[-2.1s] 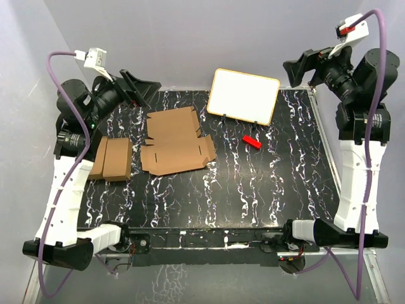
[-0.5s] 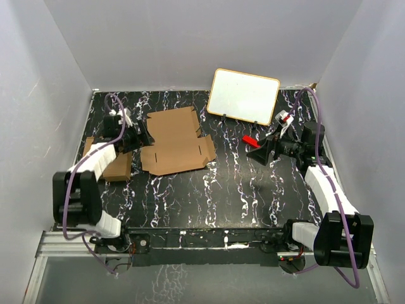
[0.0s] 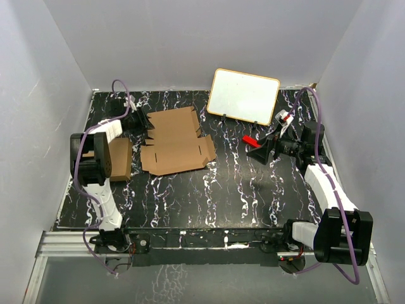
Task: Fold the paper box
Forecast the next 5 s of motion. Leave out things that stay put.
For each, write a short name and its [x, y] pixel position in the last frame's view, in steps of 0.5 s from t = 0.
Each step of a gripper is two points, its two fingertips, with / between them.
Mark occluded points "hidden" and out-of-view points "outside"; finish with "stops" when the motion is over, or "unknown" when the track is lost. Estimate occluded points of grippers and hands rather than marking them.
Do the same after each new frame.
flat brown cardboard box blank: [177, 143] [177, 143] [177, 142] [180, 143] [182, 150] [189, 159] [199, 164] [209, 167] [214, 168] [220, 170] [222, 172]
robot's left gripper: [147, 131]/[153, 127] [146, 134]/[152, 130] [149, 133]/[154, 130] [154, 134]/[154, 134] [152, 138]/[152, 138] [157, 149]/[158, 149] [167, 153]/[168, 153] [182, 158]/[183, 158] [193, 159]/[193, 159] stops
robot's right gripper: [247, 152]/[257, 142] [247, 152]/[257, 142] [247, 152]/[257, 142] [247, 152]/[257, 142] [246, 154]/[254, 144] [245, 158]/[251, 148] [245, 158]/[251, 148] [244, 156]/[250, 148] [245, 153]/[250, 148] [246, 151]/[247, 150] [246, 153]/[247, 152]

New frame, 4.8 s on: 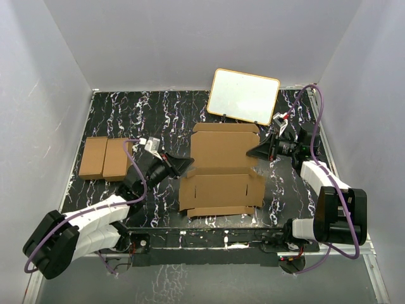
flat brown cardboard box blank: [223, 171] [222, 173] [223, 174] [223, 175] [223, 176] [223, 176] [223, 176] [222, 176] [217, 174] [215, 172] [212, 170]
robot's left gripper: [193, 158]/[194, 158] [187, 159]/[195, 162] [177, 140]/[193, 148] [179, 126]/[186, 129] [192, 134]/[194, 137] [205, 145]/[205, 147] [206, 144]/[206, 146] [207, 145]/[207, 145] [191, 142]/[191, 143] [177, 149]/[177, 150] [179, 148]/[179, 149]
robot's right gripper: [246, 152]/[247, 151] [246, 155]/[247, 155] [247, 156]/[247, 155] [247, 156]/[247, 156] [247, 157]/[247, 156] [247, 157]/[247, 156] [247, 157]/[247, 157] [247, 157]/[247, 157] [248, 158]/[252, 146] [247, 147]/[251, 138] [235, 154]/[237, 147]

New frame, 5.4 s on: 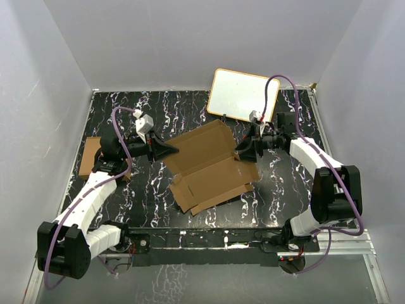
flat brown cardboard box blank: [209, 168] [211, 168] [211, 170] [211, 171] [210, 172] [209, 173] [208, 173] [208, 174] [204, 169] [197, 158] [195, 149]
robot's left gripper: [179, 149]/[179, 150] [180, 150]/[180, 151] [180, 150]/[180, 151] [180, 151]/[181, 152] [181, 152]/[181, 152] [181, 152]/[181, 152] [181, 151]/[181, 152] [181, 151]/[181, 152] [179, 151]/[179, 151] [168, 144]/[169, 145] [165, 145]/[165, 146]
robot's right gripper: [234, 157]/[235, 148] [245, 148]/[246, 138] [236, 155]/[236, 146] [232, 159]/[231, 152] [231, 161]/[230, 154] [230, 164]/[229, 158] [228, 166]/[227, 161] [227, 164]/[227, 163] [238, 161]/[237, 150] [259, 151]/[263, 142] [254, 151]/[258, 151]

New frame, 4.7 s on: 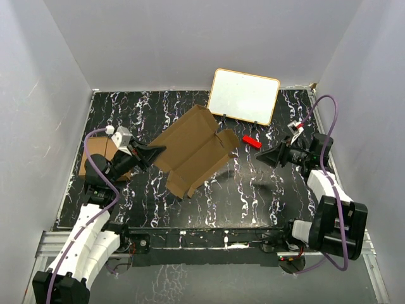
flat brown cardboard box blank: [193, 151] [196, 148] [198, 147] [199, 145] [199, 144] [199, 144] [198, 143] [197, 143] [199, 141] [201, 139] [203, 138]
robot's left gripper: [165, 145]/[166, 145] [165, 144]/[165, 144] [163, 145]/[164, 145] [163, 144]/[163, 145] [162, 143]/[163, 144] [161, 142]/[162, 142] [161, 141]/[161, 141] [159, 138]/[160, 139] [160, 134]/[161, 134] [166, 129]/[166, 129] [165, 127]/[166, 128]
robot's right gripper: [257, 156]/[262, 152] [251, 152]/[253, 152] [256, 148]/[258, 146] [260, 141]/[261, 141] [253, 143]/[253, 142] [249, 146]/[249, 145] [248, 148]/[248, 146] [247, 148]/[247, 146] [248, 145]/[247, 141] [260, 140]/[260, 133] [268, 141]/[269, 136]

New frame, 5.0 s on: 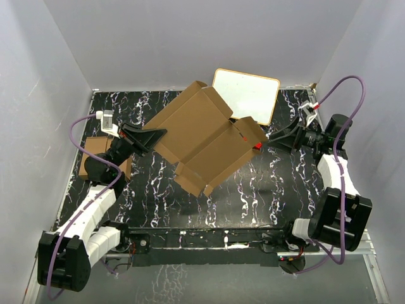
flat brown cardboard box blank: [203, 137] [204, 137] [203, 136] [201, 136] [200, 132] [200, 128] [199, 124] [198, 122] [197, 125] [197, 135] [196, 148]
robot's left gripper: [165, 127]/[165, 128] [165, 127]/[165, 128] [166, 124]/[166, 125] [166, 123]/[166, 124] [165, 119]/[165, 120] [164, 106]/[164, 107] [165, 105]/[165, 106] [165, 102]/[165, 103] [165, 102]/[165, 103] [166, 110]/[166, 111] [169, 122]/[169, 122]
robot's right gripper: [267, 142]/[269, 136] [258, 149]/[258, 142] [253, 152]/[253, 146] [250, 154]/[249, 149] [250, 154]/[249, 149] [250, 149]/[250, 144] [245, 152]/[244, 148] [244, 151]/[244, 150] [245, 154]/[244, 150] [259, 151]/[261, 138] [240, 165]/[244, 150]

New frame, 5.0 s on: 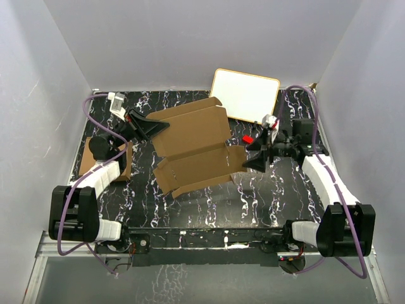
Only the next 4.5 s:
flat brown cardboard box blank: [196, 148] [196, 150] [197, 151] [198, 155] [201, 157] [205, 160] [209, 164] [213, 166] [214, 168] [209, 161]
robot's left gripper: [169, 122]/[169, 122] [170, 124]/[170, 124] [170, 130]/[170, 131] [172, 136]/[173, 136] [178, 139]/[179, 140] [183, 144]/[183, 145] [185, 149]/[185, 149] [187, 151]/[188, 151] [187, 149]/[188, 149] [184, 147]/[185, 147]
robot's right gripper: [242, 164]/[245, 148] [236, 158]/[238, 154] [239, 153]/[239, 152] [235, 152]/[236, 152] [233, 147]/[234, 146] [236, 147]/[236, 146] [236, 149]/[236, 148] [236, 149]/[236, 148] [236, 150]/[238, 149] [236, 154]/[242, 143]

